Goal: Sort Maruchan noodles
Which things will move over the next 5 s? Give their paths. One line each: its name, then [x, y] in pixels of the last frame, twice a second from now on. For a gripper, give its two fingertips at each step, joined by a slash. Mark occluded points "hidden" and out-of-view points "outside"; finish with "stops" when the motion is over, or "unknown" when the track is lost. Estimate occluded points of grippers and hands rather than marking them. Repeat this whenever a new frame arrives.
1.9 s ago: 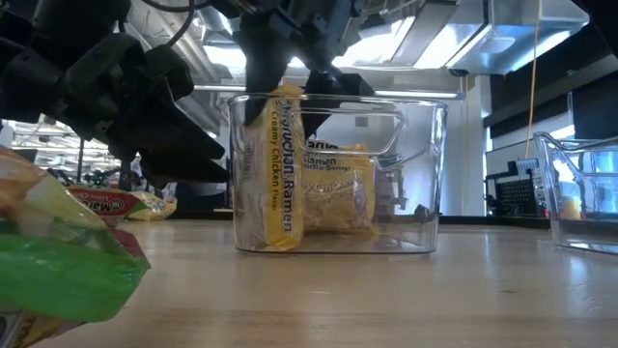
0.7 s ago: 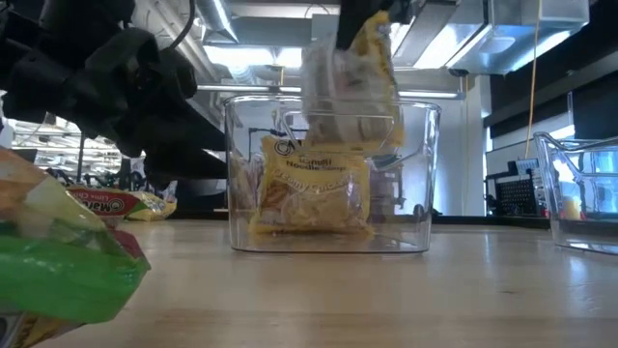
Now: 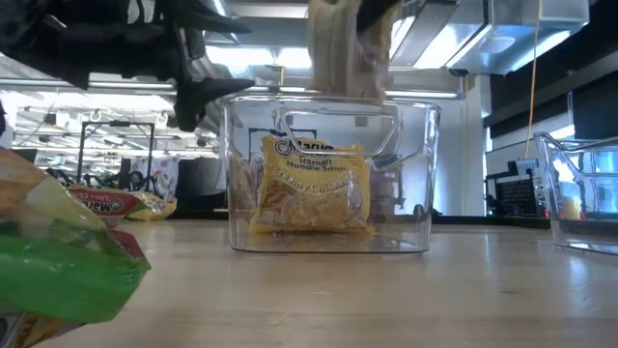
yellow creamy chicken ramen packet: [351, 37] [305, 58] [295, 63] [272, 64] [265, 55] [263, 45] [272, 38] [292, 51] [303, 110] [311, 167] [313, 183]
robot's left gripper: [254, 81]/[251, 31] [260, 88]/[260, 46] [261, 82]/[260, 40] [260, 90]/[261, 50] [261, 74]/[260, 52] [259, 48]/[257, 33] [258, 35]/[253, 20] [290, 28]/[289, 18] [319, 78]/[317, 72] [319, 143]/[315, 141] [330, 158]/[325, 157]
robot's right gripper: [356, 31]/[356, 30] [315, 52]/[314, 49] [304, 59]/[303, 55] [281, 57]/[279, 53] [275, 54]/[273, 47] [282, 49]/[277, 21] outside/[404, 17] [464, 40]/[441, 64] [463, 76]/[445, 92] [461, 83]/[444, 98] [458, 77]/[441, 94]

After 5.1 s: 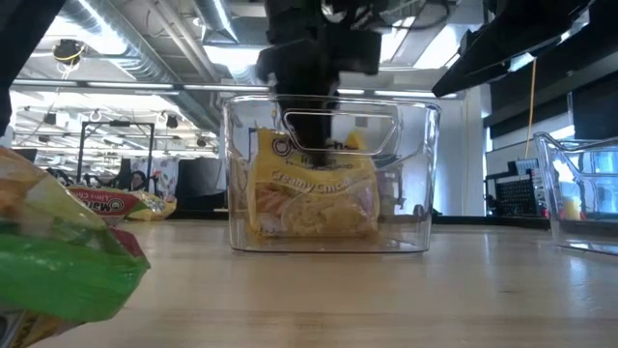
yellow creamy chicken ramen packet: [143, 207] [143, 207] [143, 207] [143, 207] [143, 207] [151, 208] [165, 210] [179, 213] [153, 214] [130, 214] [121, 217]
green and red lime shrimp ramen packet: [101, 206] [101, 206] [101, 206] [101, 206] [101, 206] [99, 206] [94, 206] [89, 207] [58, 208] hidden hidden
robot's left gripper: [327, 162]/[321, 162] [315, 101]/[312, 94] [196, 100]/[201, 98] [153, 146]/[162, 148] [147, 174]/[150, 177] [141, 200]/[142, 201] [169, 208]/[170, 209] [186, 206]/[187, 206] [148, 204]/[149, 204] [94, 205]/[93, 204] [62, 194]/[61, 190]
robot's right gripper: [456, 74]/[439, 91] [457, 73]/[440, 91] [444, 71]/[430, 85] [436, 79]/[425, 89] [436, 98]/[425, 104] [437, 98]/[425, 104] [435, 98]/[424, 104] [436, 98]/[425, 104] [437, 98]/[425, 105] [448, 94]/[431, 105] [454, 43]/[428, 66]

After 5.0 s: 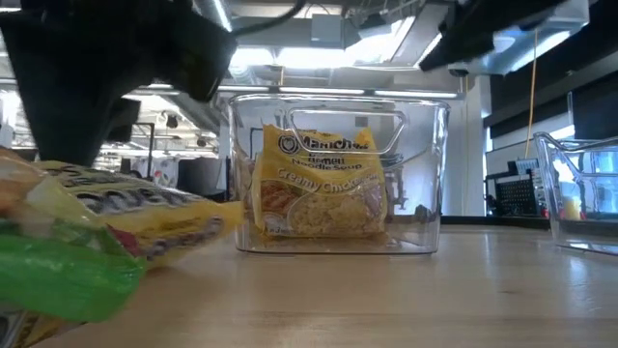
yellow creamy chicken ramen packet: [121, 217] [145, 231] [154, 237] [207, 244] [255, 250] [288, 252] [280, 245] [282, 244] [284, 242] [286, 237] [279, 222]
green and red lime shrimp ramen packet: [31, 253] [24, 258] [21, 260] [39, 255] [50, 251] stops
robot's left gripper: [62, 194]/[61, 190] [154, 118]/[153, 107] outside outside [62, 184]/[51, 175] [118, 279]/[110, 278] [135, 287]/[127, 287] [85, 294]/[73, 295] [143, 129]/[137, 120] [138, 238]/[131, 237] [136, 238]/[129, 237]
robot's right gripper: [454, 43]/[428, 66] outside/[483, 8] outside/[470, 25] [542, 114]/[460, 162] [425, 107]/[428, 187] [352, 210]/[405, 287] [283, 134]/[340, 236] [335, 178]/[370, 251] [371, 191]/[405, 245] [318, 155]/[365, 236] [236, 143]/[302, 244]

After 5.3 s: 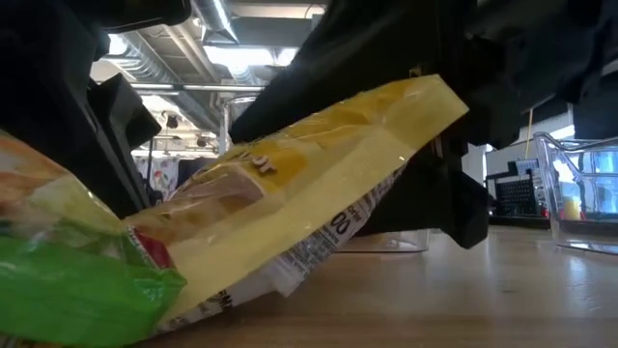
yellow creamy chicken ramen packet: [275, 213] [270, 184] [291, 96] [330, 17] [339, 56] [328, 140] [326, 177] [325, 181] stops
green and red lime shrimp ramen packet: [50, 254] [50, 254] [50, 254] [50, 254] [50, 254] [50, 254] [50, 254] [50, 254] [50, 254] [50, 251] [73, 234]
robot's left gripper: [147, 230]/[141, 229] [97, 92]/[85, 82] outside outside [154, 26]/[152, 18] [147, 62]/[145, 56] [149, 63]/[147, 56] [156, 60]/[155, 54] [114, 41]/[109, 30] outside outside
robot's right gripper: [235, 140]/[290, 226] [246, 149]/[264, 179] [267, 63]/[276, 93] outside [340, 7]/[335, 19] [343, 127]/[336, 131] [346, 165]/[332, 167] [349, 125]/[332, 133] outside/[408, 32] outside outside/[447, 98]

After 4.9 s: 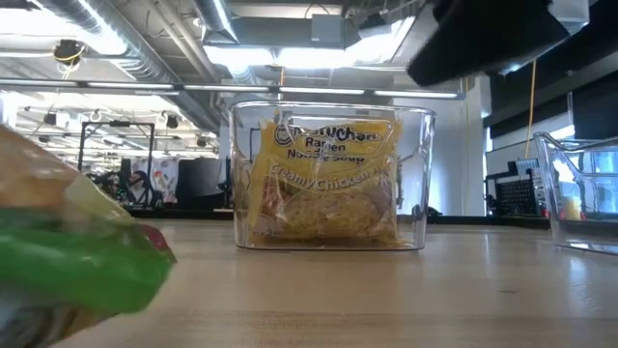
green and red lime shrimp ramen packet: [48, 244] [173, 198] [191, 186] [182, 182] [203, 194] [244, 215] [285, 237] [288, 237] [304, 230] [320, 234] [335, 239]
robot's left gripper: outside [113, 92]/[112, 88] outside [25, 211]/[23, 210] [75, 175]/[75, 175] [109, 255]/[109, 255] [84, 135]/[82, 132] outside [77, 237]/[75, 236] [174, 291]/[173, 290] [160, 261]/[160, 261]
robot's right gripper: outside/[431, 71] [567, 39]/[445, 120] outside/[501, 93] outside/[543, 300] outside/[540, 298] outside/[522, 287] [525, 158]/[470, 248] [445, 54]/[440, 152] [305, 133]/[347, 217] [253, 148]/[305, 230] [276, 171]/[299, 217]

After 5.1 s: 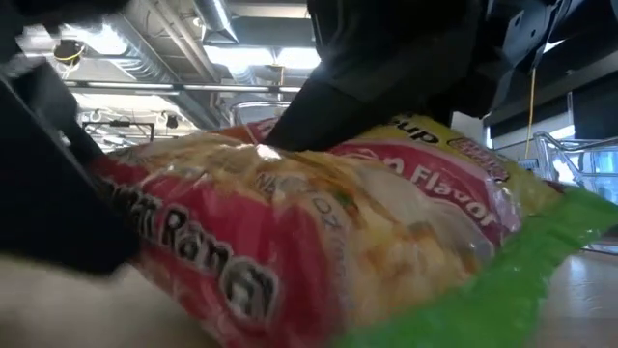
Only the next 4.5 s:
green and red lime shrimp ramen packet: [338, 240] [401, 148] [531, 0] [596, 73] [603, 124] [606, 162] [608, 191] stops
robot's left gripper: [122, 227]/[121, 226] outside outside outside outside outside outside outside outside outside
robot's right gripper: [278, 173]/[295, 208] [298, 62]/[301, 101] outside outside/[606, 71] outside/[616, 151] outside/[615, 184] outside outside outside outside

